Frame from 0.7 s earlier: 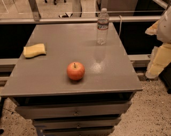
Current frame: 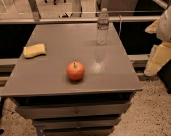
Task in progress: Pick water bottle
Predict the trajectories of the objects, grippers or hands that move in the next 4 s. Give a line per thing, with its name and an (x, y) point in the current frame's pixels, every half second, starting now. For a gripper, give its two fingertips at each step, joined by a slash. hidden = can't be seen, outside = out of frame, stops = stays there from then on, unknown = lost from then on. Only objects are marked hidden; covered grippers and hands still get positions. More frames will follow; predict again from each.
clear plastic water bottle: (103, 27) (103, 27) (103, 27) (103, 27) (103, 27) (103, 27) (103, 27) (103, 26) (103, 20)
robot gripper: (147, 74)/(146, 31) (141, 63)/(145, 24) (132, 53)/(142, 20) (121, 45)/(136, 19) (111, 40)/(126, 20) (106, 38)/(117, 22) (101, 37)/(109, 25) (99, 34)/(103, 25) (100, 28)/(103, 21)

